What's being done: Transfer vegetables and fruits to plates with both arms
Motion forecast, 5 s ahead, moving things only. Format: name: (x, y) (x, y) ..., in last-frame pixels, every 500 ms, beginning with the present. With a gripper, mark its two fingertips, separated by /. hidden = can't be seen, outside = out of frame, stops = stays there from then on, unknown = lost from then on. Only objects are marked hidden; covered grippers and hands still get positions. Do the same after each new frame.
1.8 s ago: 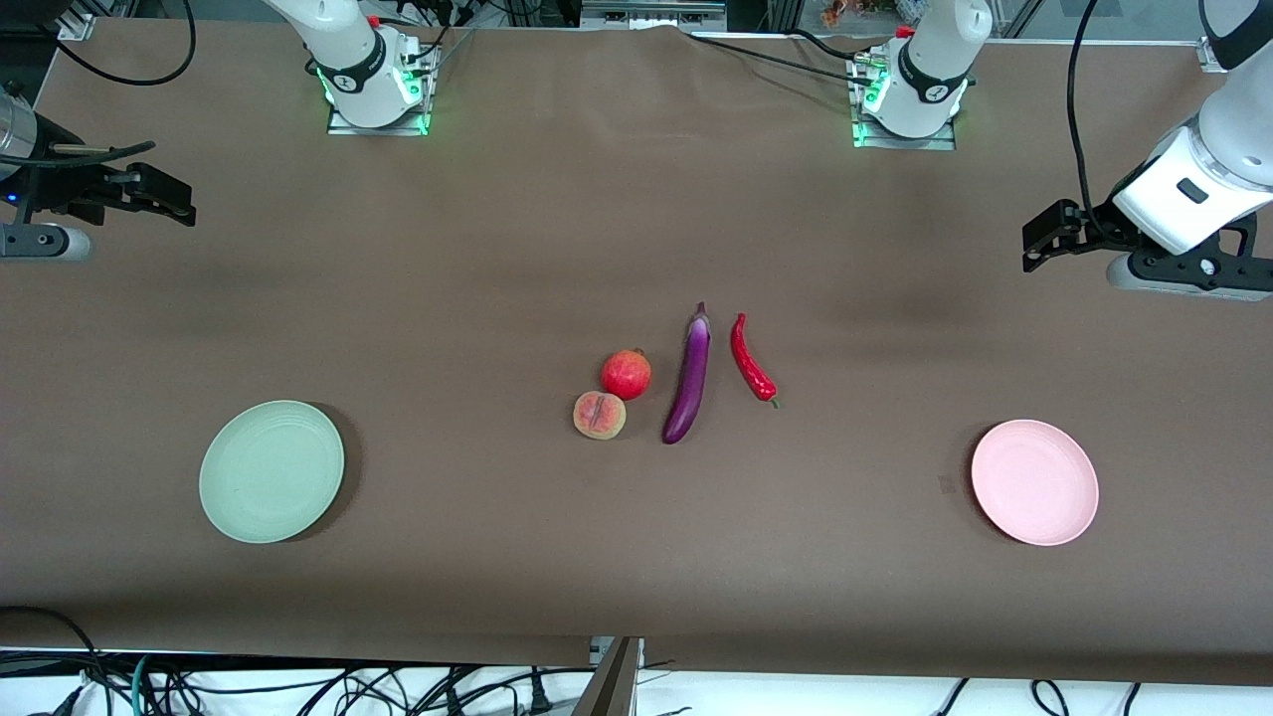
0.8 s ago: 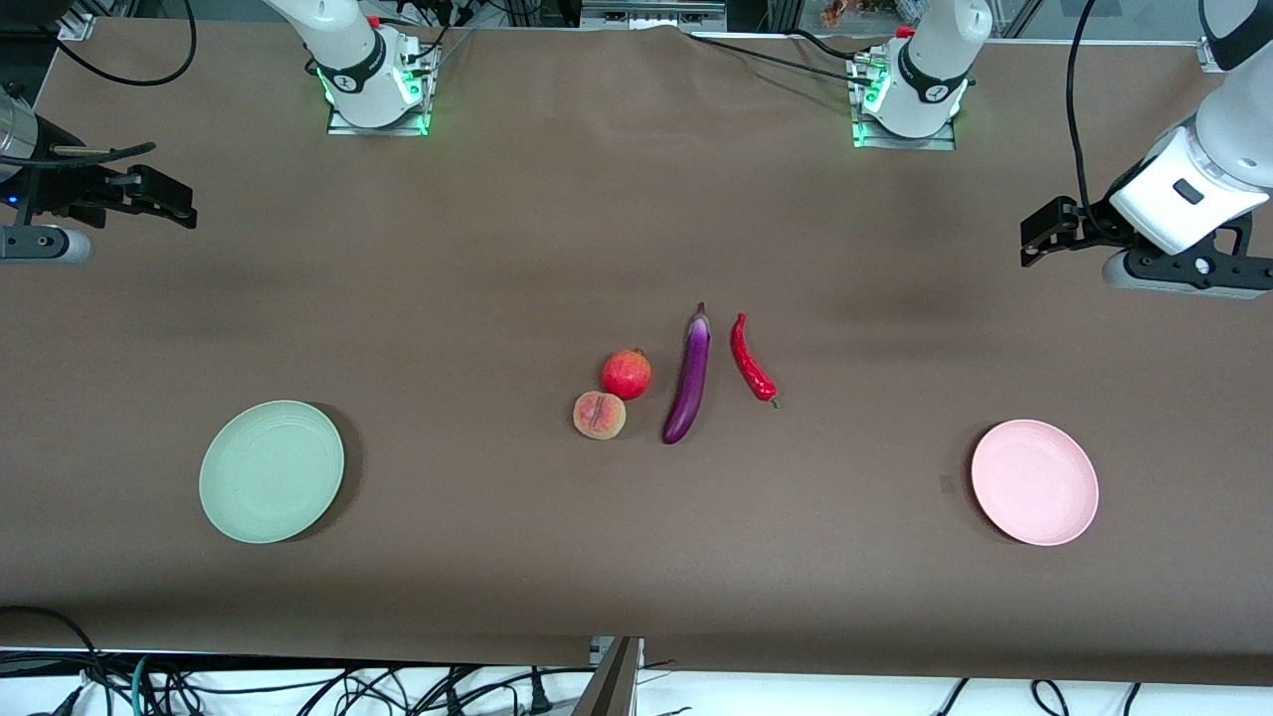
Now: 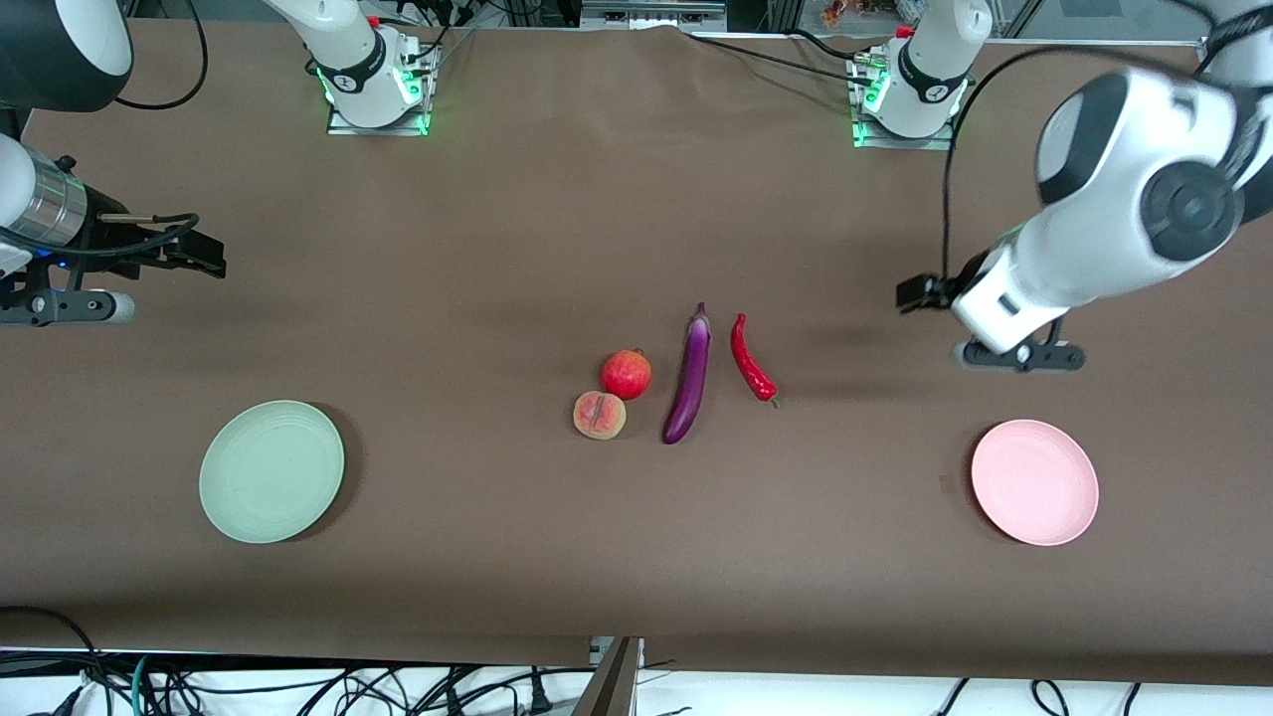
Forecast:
red chili pepper: (750, 364) (750, 364) (750, 364) (751, 364) (800, 363) (919, 382) (995, 424) (996, 466) (998, 477) stops
red pomegranate: (627, 374) (627, 374) (627, 374) (627, 374) (627, 374) (627, 374) (627, 374) (627, 374) (627, 376) (623, 377) (562, 386)
robot's left gripper: (905, 305)/(972, 308) (802, 370)/(859, 356) (755, 390)/(802, 371) (731, 381)/(763, 366) (784, 383)/(798, 378) (898, 404)/(916, 402) (1004, 452)/(1022, 454) (991, 490)/(1016, 495) (972, 463)/(1035, 477) (880, 410)/(941, 422) (771, 376)/(828, 395)
robot's right gripper: (140, 272)/(218, 271) (157, 280)/(232, 279) (238, 322)/(304, 326) (357, 352)/(418, 364) (497, 352)/(555, 362) (575, 364)/(628, 374) (594, 363)/(646, 372) (601, 368)/(652, 376) (603, 374)/(651, 382) (607, 379)/(650, 386) (571, 368)/(620, 379)

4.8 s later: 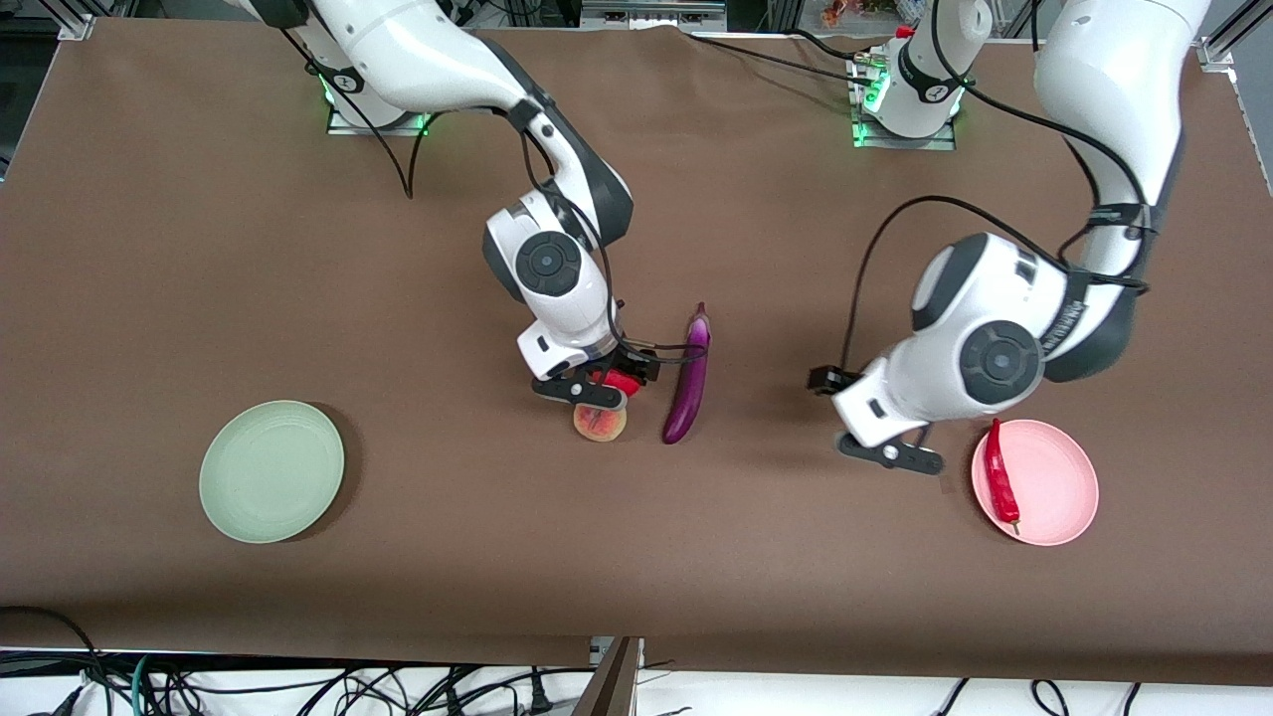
purple eggplant: (690, 378) (690, 378) (690, 378) (707, 386) (739, 401) (893, 447) (1052, 466) (1069, 463) (1051, 467) stops
red pomegranate: (619, 376) (481, 400) (343, 424) (279, 447) (280, 469) stops
robot's left gripper: (823, 389)/(883, 403) (712, 364)/(764, 385) (661, 346)/(709, 365) (684, 368)/(715, 381) (722, 388)/(741, 394) (874, 429)/(897, 430) (1060, 451)/(1083, 450) (1049, 457)/(1069, 457) (1030, 462)/(1060, 462) (1042, 466)/(1099, 467) (1086, 409)/(1158, 412)
robot's right gripper: (595, 373)/(641, 381) (502, 386)/(553, 394) (313, 433)/(365, 430) (242, 457)/(292, 447) (257, 477)/(305, 468) (256, 471)/(311, 459) (348, 450)/(404, 448) (479, 441)/(533, 453) (562, 439)/(613, 452) (573, 434)/(623, 446) (576, 430)/(628, 438)

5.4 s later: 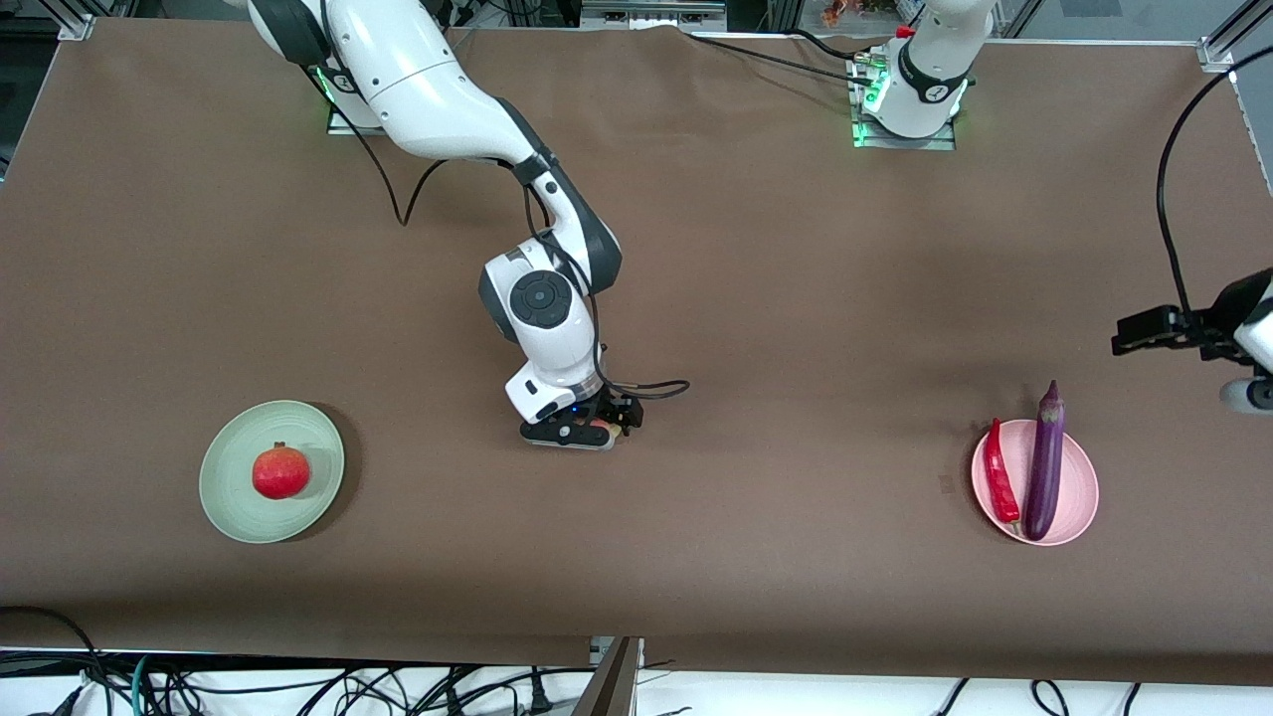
red pomegranate: (282, 471) (282, 471) (282, 471) (282, 471) (277, 473) (264, 478) (255, 485) stops
peach: (599, 416) (605, 420) (575, 427) (466, 445) (336, 460) (285, 462) (299, 467) (306, 467) stops
robot's left gripper: (1115, 345)/(1197, 349) (1074, 281)/(1164, 288) (1047, 261)/(1131, 263) (1045, 282)/(1125, 282) (1039, 259)/(1118, 259) stops
robot's right gripper: (572, 426)/(624, 432) (580, 412)/(631, 416) (577, 417)/(621, 420) (430, 439)/(479, 439) (295, 451)/(346, 443) (254, 454)/(305, 443) (269, 464)/(318, 452) (256, 465)/(315, 450) (201, 420)/(268, 402) (135, 339)/(211, 318) (22, 265)/(105, 251)

